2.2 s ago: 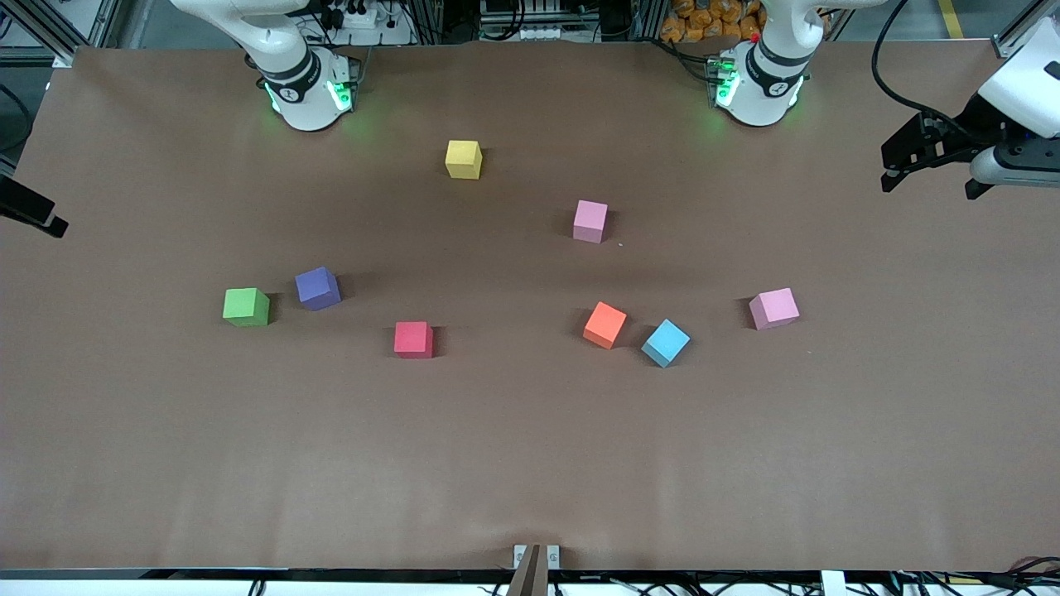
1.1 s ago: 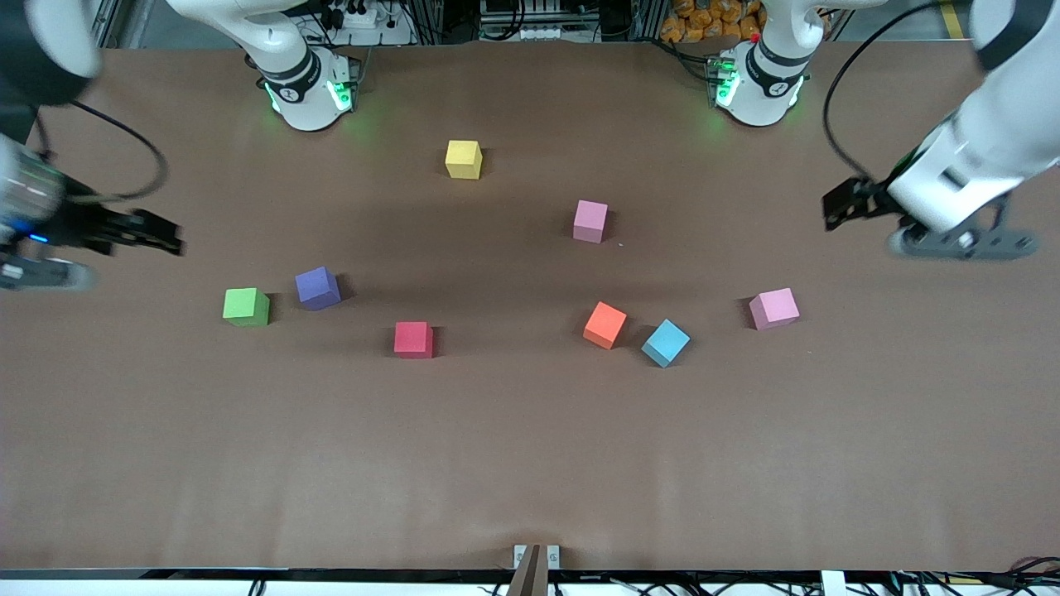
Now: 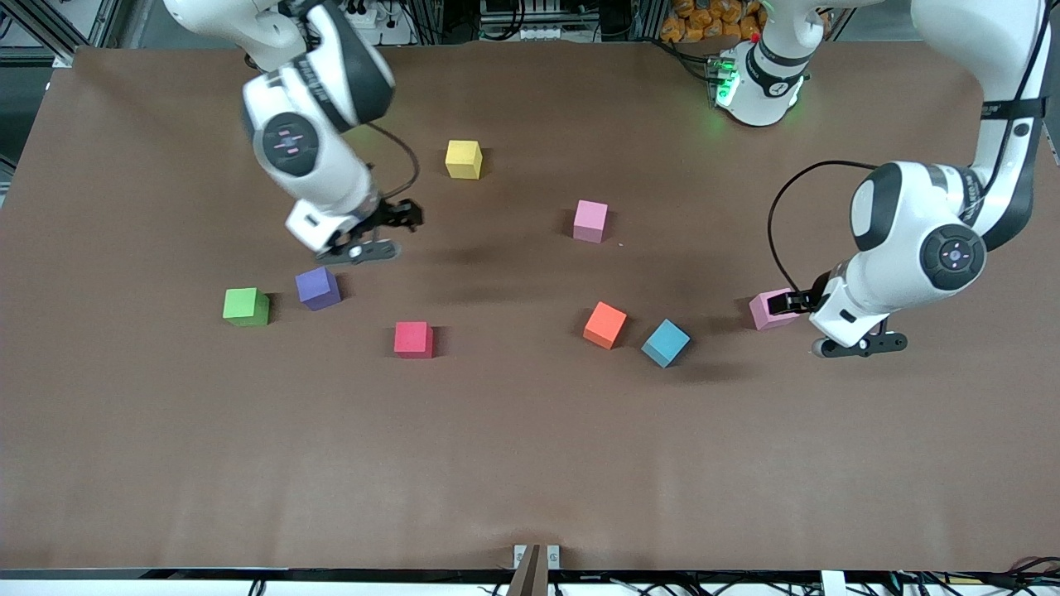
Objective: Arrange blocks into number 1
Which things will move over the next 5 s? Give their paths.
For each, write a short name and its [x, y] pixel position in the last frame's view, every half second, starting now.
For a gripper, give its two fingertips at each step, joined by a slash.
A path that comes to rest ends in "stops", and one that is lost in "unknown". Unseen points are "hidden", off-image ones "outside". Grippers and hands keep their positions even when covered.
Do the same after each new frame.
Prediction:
yellow block: [464, 159] [464, 159] [464, 159] [464, 159] [464, 159] [468, 162] [480, 167] [492, 173] [503, 177] stops
pink block: [773, 308] [773, 308] [773, 308] [773, 308] [770, 310] [770, 310] [771, 314] [771, 319] [767, 323] [740, 320] hidden
robot's left gripper: [775, 311]/[823, 305] [763, 324]/[809, 315] [757, 322]/[801, 312] [752, 318]/[794, 308] [757, 317]/[786, 310] [757, 317]/[786, 310] [759, 320]/[787, 314] [761, 326]/[790, 320] [759, 331]/[788, 325] [725, 325]/[753, 318] [678, 310]/[706, 301]
robot's right gripper: [364, 232]/[412, 227] [421, 192]/[465, 187] [429, 168]/[470, 164] [439, 159]/[479, 156] [439, 161]/[479, 158] [449, 159]/[478, 157] [454, 160]/[483, 158] [475, 174]/[505, 171] [487, 178]/[517, 174] [485, 178]/[524, 174] [446, 206]/[489, 205]

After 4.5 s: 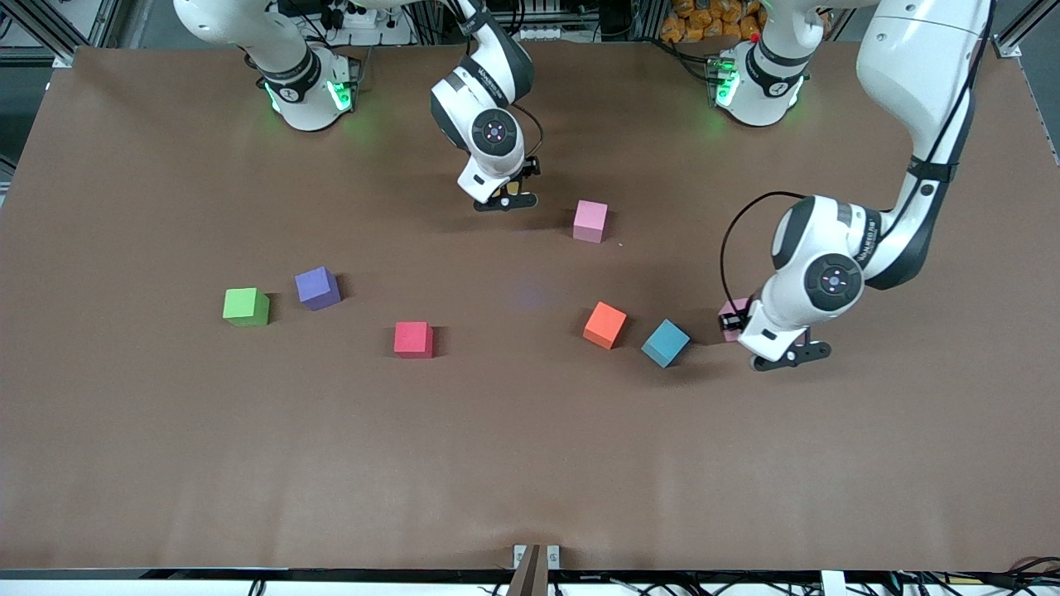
pink block: [740, 320] hidden hidden hidden hidden [514, 213] [509, 208] stops
pink block: [590, 220] [590, 220] [589, 220] [581, 216] [572, 212] [566, 209] [566, 209] [566, 209] [566, 209] [566, 209] hidden
robot's left gripper: [728, 326]/[757, 319] [684, 313]/[712, 304] [601, 265]/[629, 256] [524, 216]/[552, 213] [507, 224]/[533, 221] [495, 220]/[521, 216] [492, 214]/[518, 211] [490, 209]/[516, 206] [485, 206]/[524, 202] [495, 238]/[538, 229] [566, 295]/[609, 278]
robot's right gripper: [485, 178]/[524, 174] [453, 201]/[496, 200] [375, 260]/[420, 255] [301, 293]/[346, 281] [279, 298]/[320, 281] [282, 301]/[323, 283] [287, 305]/[327, 287] [286, 307]/[326, 288] [287, 307]/[327, 289] [298, 304]/[337, 284] [301, 296]/[337, 279]

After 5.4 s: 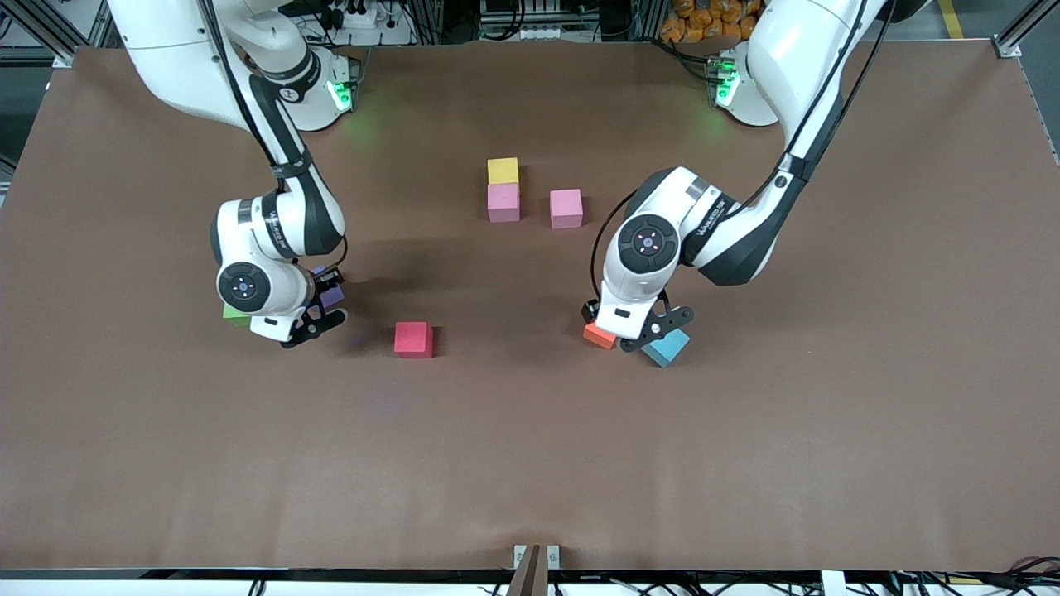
purple block: [323, 288] [386, 285] [459, 259] [478, 248] [491, 238] [503, 228] [503, 227] [503, 227] hidden hidden hidden
orange block: [605, 324] [605, 324] [603, 324] [602, 324] [601, 323] [597, 322] [563, 306] [524, 280] hidden hidden hidden
robot's left gripper: [598, 316]/[640, 294] [597, 330]/[628, 297] [601, 352]/[619, 313] [597, 348]/[613, 310] [596, 345]/[612, 311] [594, 340]/[609, 316] [557, 322]/[577, 303] [513, 296]/[539, 284] [496, 280]/[523, 273] [492, 270]/[520, 264] [492, 264]/[519, 259]
robot's right gripper: [307, 295]/[332, 283] [363, 285]/[389, 276] [448, 252]/[474, 247] [480, 239]/[505, 235] [493, 229]/[517, 225] [486, 224]/[520, 219] [453, 232]/[497, 227] [390, 264]/[434, 260] [365, 288]/[408, 283] [365, 321]/[408, 316] [369, 333]/[412, 329]

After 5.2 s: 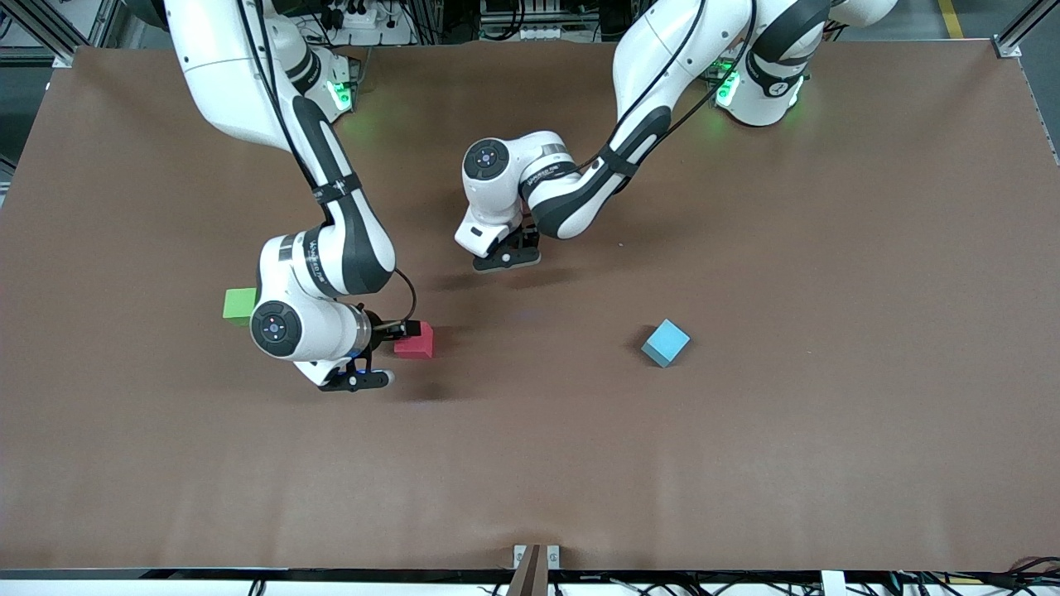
red block: [414, 339] [414, 339] [414, 340] [413, 341] [427, 337] [451, 324] [487, 299] [505, 280] stops
robot's left gripper: [492, 259]/[519, 254] [485, 255]/[524, 248] [489, 266]/[530, 257] [562, 319]/[607, 297] [704, 367]/[751, 339] [781, 321]/[836, 306] [836, 258]/[898, 251] [873, 242]/[941, 236] [885, 225]/[956, 223] stops
robot's right gripper: [371, 335]/[414, 331] [382, 337]/[424, 333] [388, 340]/[429, 336] [396, 343]/[431, 340] [404, 344]/[431, 342] [436, 325]/[465, 324] [477, 295]/[505, 294] [497, 275]/[525, 274] [495, 271]/[522, 270] [481, 272]/[524, 270] [422, 280]/[467, 264]

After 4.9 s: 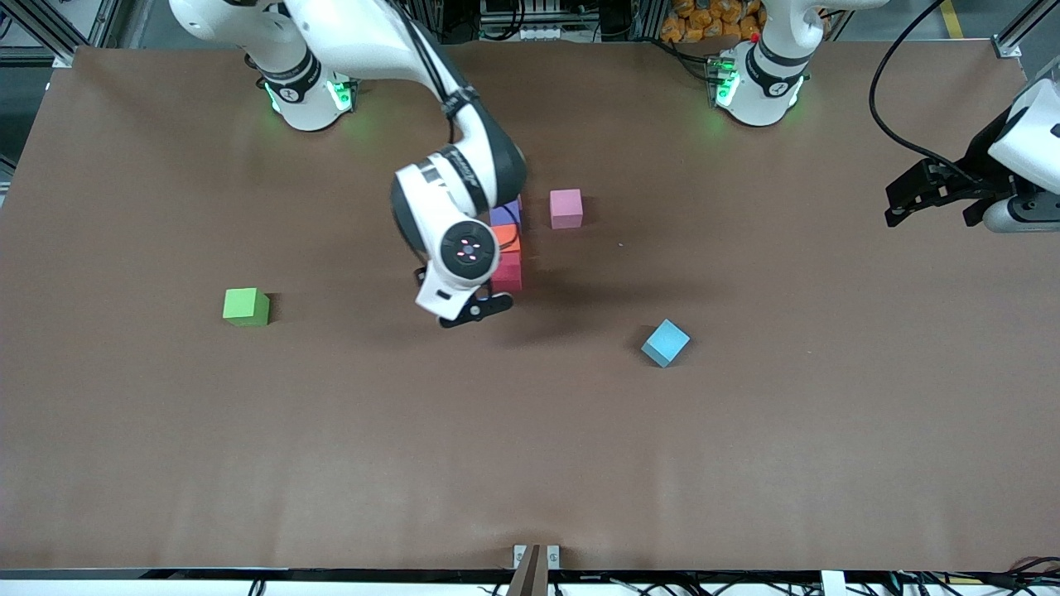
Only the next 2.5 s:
robot's right gripper: [433, 275]/[478, 262] [328, 286]/[382, 272] [169, 261]/[225, 263] [53, 238]/[110, 251] [15, 214]/[80, 232] [17, 215]/[82, 233]

